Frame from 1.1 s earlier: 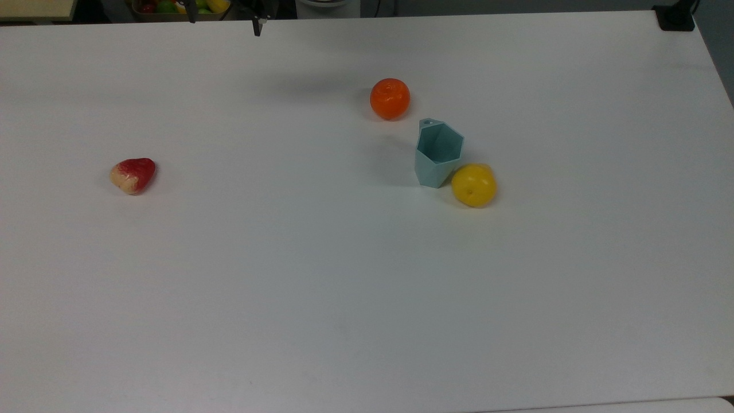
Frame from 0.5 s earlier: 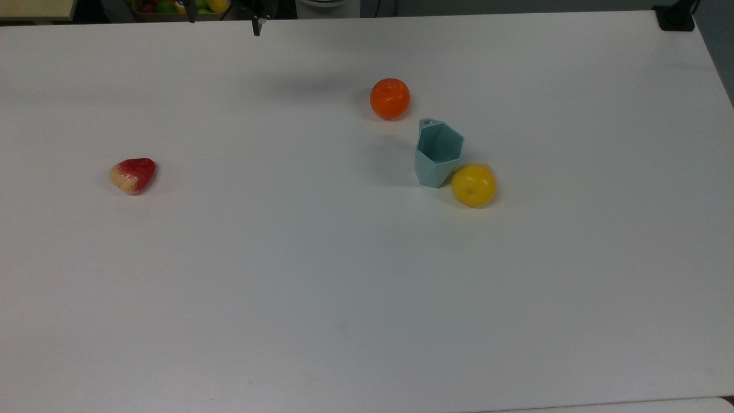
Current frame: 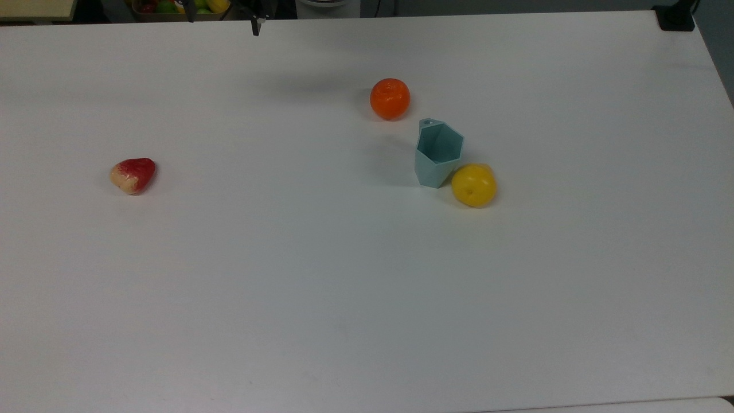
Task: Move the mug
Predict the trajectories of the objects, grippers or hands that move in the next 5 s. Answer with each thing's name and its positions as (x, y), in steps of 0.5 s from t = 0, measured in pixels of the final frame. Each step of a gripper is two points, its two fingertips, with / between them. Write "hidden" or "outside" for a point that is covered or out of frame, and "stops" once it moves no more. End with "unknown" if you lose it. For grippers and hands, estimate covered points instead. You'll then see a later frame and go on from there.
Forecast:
gripper: (197, 18)/(255, 31) (197, 18)/(255, 31) (197, 18)/(255, 31) (196, 18)/(255, 30) (196, 19)/(255, 29) (233, 49)/(293, 39) (342, 96)/(394, 84) (378, 115)/(425, 103) (399, 115)/(441, 103) (417, 126)/(451, 120) (423, 131)/(442, 128)

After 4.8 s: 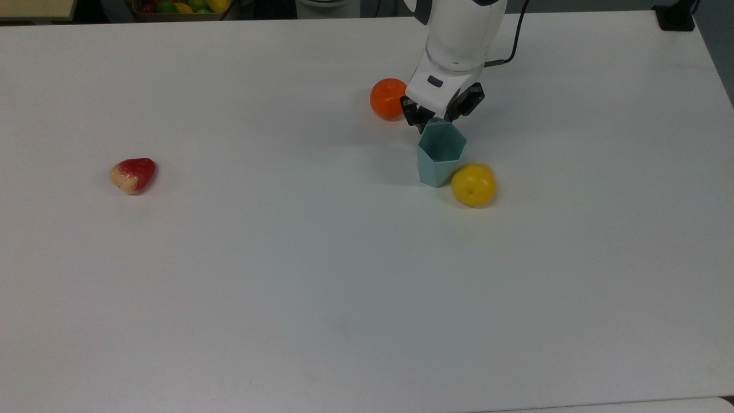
teal hexagonal mug: (440, 154) (437, 155) (429, 153) (338, 146) (252, 141) (229, 146) (236, 152) stops
gripper: (423, 130)/(449, 125) (422, 132)/(436, 130) (420, 130)/(434, 128) (345, 119)/(360, 119) (234, 108)/(249, 111) (231, 118)/(246, 120) (241, 123)/(255, 125) (242, 124)/(258, 125) (222, 112)/(271, 119) (201, 46)/(255, 61) (197, 30)/(254, 46)

